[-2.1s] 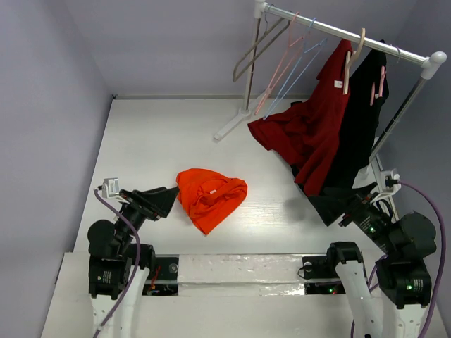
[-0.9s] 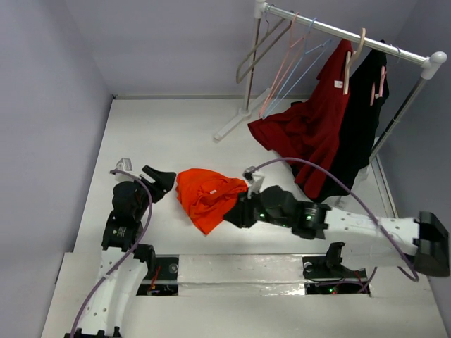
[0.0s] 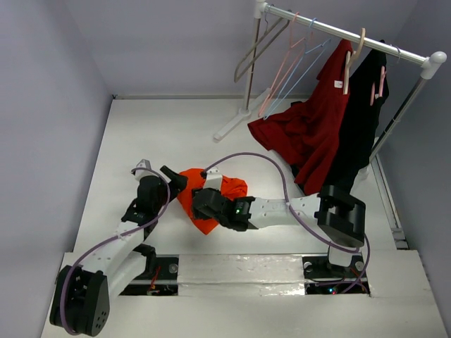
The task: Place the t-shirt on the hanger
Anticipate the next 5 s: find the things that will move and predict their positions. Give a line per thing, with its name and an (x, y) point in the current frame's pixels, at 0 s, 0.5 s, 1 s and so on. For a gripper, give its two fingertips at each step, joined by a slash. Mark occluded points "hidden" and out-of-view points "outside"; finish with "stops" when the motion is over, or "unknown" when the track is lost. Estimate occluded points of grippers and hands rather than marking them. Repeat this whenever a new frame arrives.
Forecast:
orange t-shirt: (209, 196) (216, 198) (226, 200) (231, 200) (233, 200) (198, 137) (183, 117) (207, 171) (220, 200) (221, 201) (207, 199)
robot's left gripper: (172, 188)/(186, 177) (178, 188)/(190, 178) (191, 190)/(206, 178) (189, 200)/(199, 193) (204, 201)/(207, 199) (168, 116)/(169, 115) (122, 141)/(135, 129) (150, 180)/(165, 168) (176, 188)/(191, 180) (186, 180)/(192, 177) (169, 154)/(170, 153)
robot's right gripper: (192, 206)/(203, 204) (224, 201)/(224, 201) (258, 196)/(258, 196) (267, 188)/(267, 188) (265, 186)/(265, 186) (230, 131)/(230, 131) (237, 135)/(237, 135) (257, 195)/(257, 195) (265, 213)/(265, 213) (266, 217)/(266, 217) (255, 210)/(255, 210)

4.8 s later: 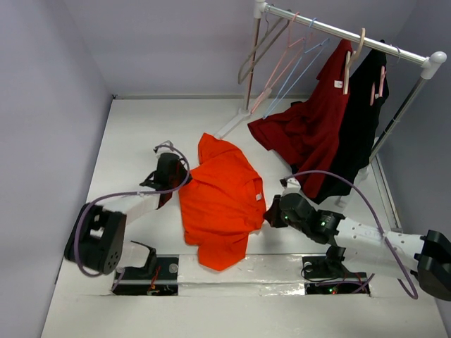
orange t-shirt: (221, 201) (205, 199) (211, 201) stops
robot's left gripper: (188, 174)/(189, 173) (159, 162)/(166, 156) (187, 166)/(193, 164) (221, 175)/(223, 175) (215, 188)/(217, 188) (204, 202)/(206, 202) (225, 184)/(233, 184) (225, 181)/(235, 182) (224, 179)/(230, 179) (226, 179)/(227, 179) (227, 175)/(229, 175)
robot's right gripper: (264, 215)/(264, 215) (252, 214)/(252, 214) (253, 231)/(260, 229) (257, 198)/(263, 196) (242, 193)/(249, 191) (244, 180)/(244, 180) (244, 177)/(244, 177) (242, 178)/(242, 178) (241, 179)/(241, 179) (242, 177)/(242, 177) (241, 174)/(254, 172)

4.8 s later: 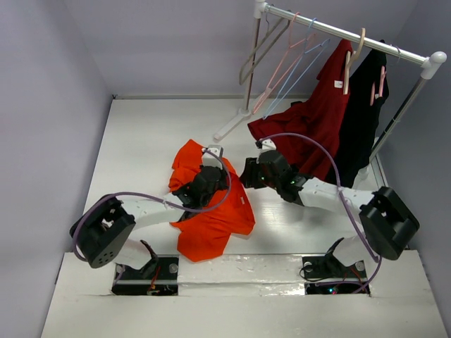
light blue hanger: (299, 68) (299, 68) (299, 68) (299, 68) (299, 68) (297, 69) (296, 70) (297, 78) (293, 107) (284, 154) (277, 200)
robot's left gripper: (225, 171)/(227, 172) (228, 175)/(230, 175) (230, 176)/(232, 177) (231, 176)/(233, 177) (232, 177)/(234, 177) (233, 177)/(235, 177) (233, 177)/(235, 177) (233, 177)/(235, 177) (232, 176)/(234, 177) (229, 174)/(230, 174) (233, 165)/(235, 165)
robot's right gripper: (240, 178)/(250, 177) (245, 160)/(245, 160) (267, 92)/(274, 94) (292, 71)/(304, 75) (287, 75)/(297, 79) (286, 74)/(288, 75) (287, 76)/(287, 76) (292, 79)/(292, 79) (292, 103)/(292, 103) (281, 168)/(281, 168) (285, 210)/(285, 210)

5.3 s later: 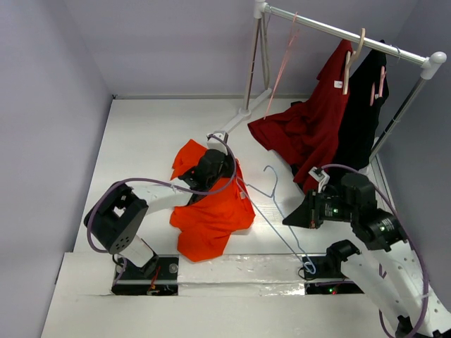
orange t-shirt: (210, 201) (210, 201) (210, 201) (210, 201) (208, 196) (204, 184) (205, 182) (205, 183) (205, 184) stops
light blue hanger: (274, 217) (269, 212) (258, 200) (242, 191) (225, 178) (212, 156) (213, 154) (215, 156) (215, 157) (216, 160) (211, 161)
robot's left gripper: (235, 162)/(236, 162) (232, 162)/(234, 162) (232, 162)/(234, 163) (222, 161)/(224, 161) (219, 164)/(221, 164) (207, 161)/(210, 161) (185, 151)/(197, 147) (195, 132)/(206, 126) (204, 132)/(215, 127) (211, 137)/(212, 136) (207, 141)/(208, 140)
robot's right gripper: (282, 222)/(282, 222) (275, 217)/(275, 217) (262, 213)/(262, 213) (248, 200)/(248, 200) (229, 190)/(229, 190) (212, 167)/(212, 167) (218, 168)/(218, 168) (222, 172)/(222, 172) (221, 173)/(221, 173) (218, 177)/(218, 177) (219, 180)/(222, 177)

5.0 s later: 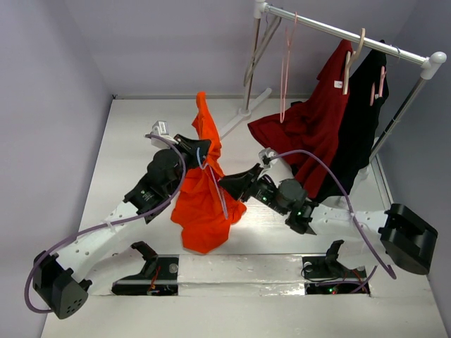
orange t-shirt: (205, 187) (204, 188) (204, 188) (204, 184) (202, 174) (201, 177) (201, 183) (202, 186) (204, 188) (208, 189) (209, 193)
light blue hanger: (211, 161) (209, 163) (209, 164) (209, 160) (210, 151) (209, 156) (209, 164) (210, 166) (211, 167) (211, 163) (211, 174)
robot's left gripper: (207, 141)/(208, 140) (205, 144)/(206, 143) (205, 144)/(207, 143) (205, 144)/(207, 143) (207, 128)/(208, 127) (205, 135)/(206, 134) (205, 144)/(206, 142) (207, 150)/(208, 149) (209, 153)/(210, 152) (210, 150)/(211, 149) (210, 154)/(211, 153)
robot's right gripper: (219, 180)/(222, 177) (233, 196)/(241, 191) (236, 205)/(244, 199) (230, 197)/(231, 196) (220, 220)/(220, 220) (221, 220)/(221, 220) (209, 223)/(222, 214) (225, 212)/(236, 204) (225, 210)/(225, 210) (213, 183)/(213, 183) (219, 173)/(219, 173)

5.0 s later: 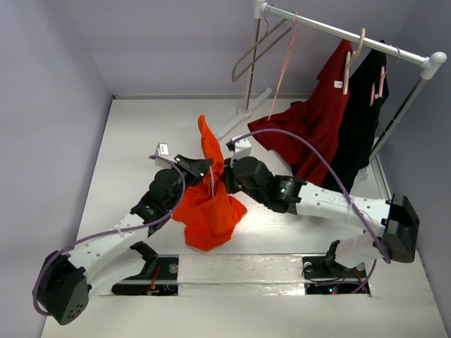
orange t-shirt: (209, 194) (209, 203) (209, 202) (208, 201) (206, 201) (204, 201) (203, 200) (209, 204) (224, 216) (228, 220) (229, 221)
light blue hanger: (211, 175) (208, 185) (208, 183) (207, 182) (207, 182) (207, 182) (207, 182) (215, 184) (231, 195) (236, 199) (237, 200)
robot's left gripper: (210, 160)/(211, 159) (209, 166)/(210, 165) (209, 165)/(210, 164) (207, 164)/(208, 163) (209, 165)/(209, 164) (209, 165)/(210, 164) (209, 165)/(209, 164) (204, 171)/(209, 162) (187, 150)/(198, 140) (193, 150)/(203, 142) (202, 143)/(204, 141)
robot's right gripper: (220, 175)/(220, 175) (216, 185)/(224, 182) (221, 214)/(232, 207) (215, 221)/(223, 214) (208, 218)/(215, 211) (203, 226)/(211, 216) (206, 212)/(214, 206) (219, 205)/(219, 205) (237, 220)/(237, 220) (241, 223)/(241, 223) (242, 225)/(242, 225)

